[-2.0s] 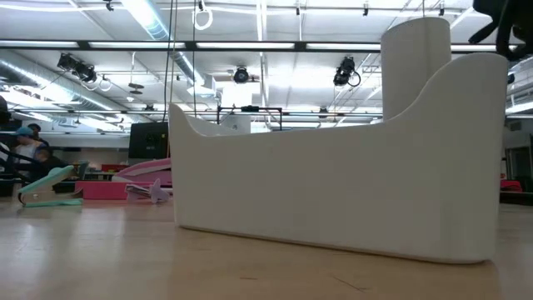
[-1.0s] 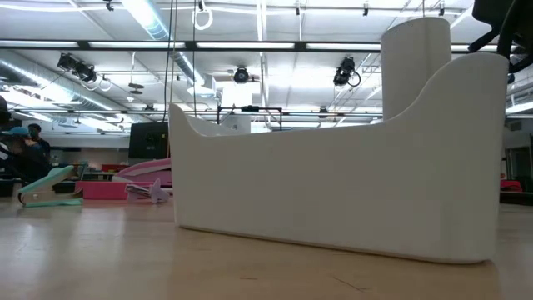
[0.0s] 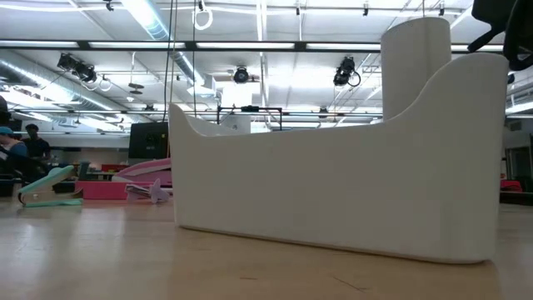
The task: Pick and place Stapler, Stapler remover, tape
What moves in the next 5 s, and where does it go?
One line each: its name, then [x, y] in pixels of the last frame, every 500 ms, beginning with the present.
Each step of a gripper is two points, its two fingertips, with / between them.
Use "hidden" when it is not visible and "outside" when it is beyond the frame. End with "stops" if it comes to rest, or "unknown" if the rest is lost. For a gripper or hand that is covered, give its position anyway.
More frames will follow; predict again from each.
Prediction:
robot's right gripper: outside outside outside outside [490, 7]/[489, 7] [420, 8]/[419, 8] [357, 4]/[356, 5] [332, 11]/[332, 11] outside outside outside

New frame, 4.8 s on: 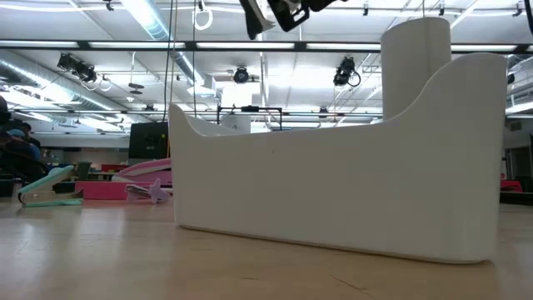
robot's right gripper: outside [300, 30]/[292, 36] [318, 16]/[293, 36] [314, 0]/[288, 24] outside/[284, 14] outside [331, 10]/[325, 19] [373, 64]/[372, 65] [399, 85]/[398, 85] [410, 86]/[410, 86] [420, 81]/[420, 81]

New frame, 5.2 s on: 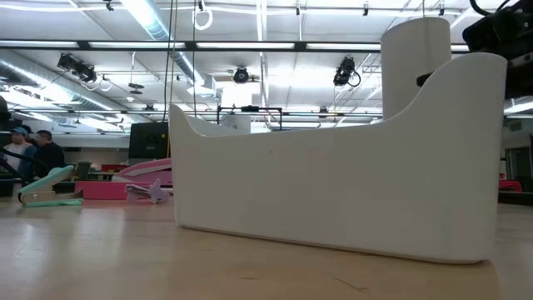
robot's right gripper: [423, 83]/[423, 83] [431, 96]/[431, 96] [430, 88]/[430, 88] [433, 74]/[433, 74] [434, 71]/[433, 71] [440, 65]/[439, 65] stops

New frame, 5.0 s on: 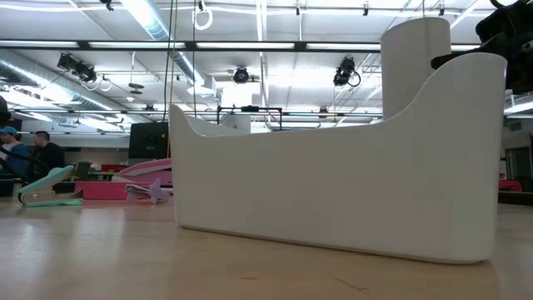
robot's left gripper: outside [168, 6]/outside [185, 27]/[182, 16] [189, 57]/[187, 51] [178, 100]/[174, 97] [171, 130]/[165, 129] [171, 142]/[165, 139] [164, 152]/[157, 149] [162, 155]/[152, 153] stops

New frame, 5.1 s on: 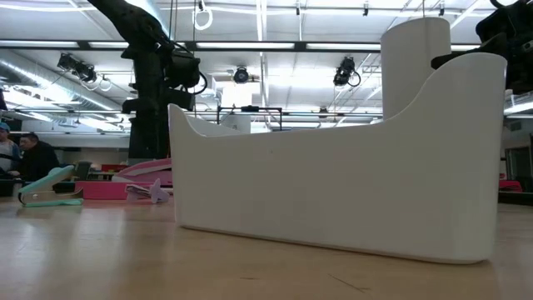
pink and white stapler: [155, 173] [155, 173] [155, 173] [154, 173] [151, 173] [148, 171] [153, 158] [169, 129] [199, 94] [228, 75] [247, 91]
robot's left gripper: [166, 154]/[156, 153] [174, 152]/[161, 154] [170, 167]/[158, 170] [167, 173]/[158, 175] [165, 173]/[159, 174] [163, 172]/[158, 172] [166, 152]/[162, 153] [185, 119]/[184, 118] [212, 84]/[213, 79] [240, 61]/[241, 50] [258, 82]/[262, 71]

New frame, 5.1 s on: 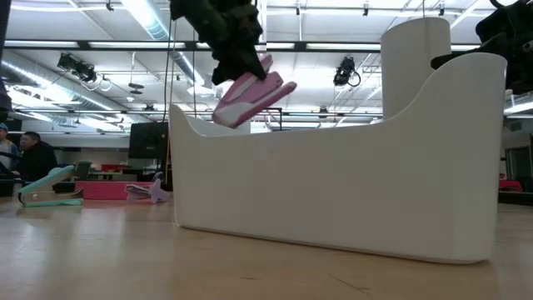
pink and white stapler: [250, 96] [266, 114] [266, 116] [265, 118] [264, 145] [263, 158] stops
robot's left gripper: [259, 89]/[264, 79] [270, 109]/[278, 101] [272, 111]/[280, 104] [268, 115]/[276, 107] [262, 119]/[277, 106] [257, 114]/[270, 102] [243, 102]/[252, 92] [244, 90]/[251, 77] [214, 92]/[220, 81] [172, 117]/[178, 108] [128, 144]/[134, 140]

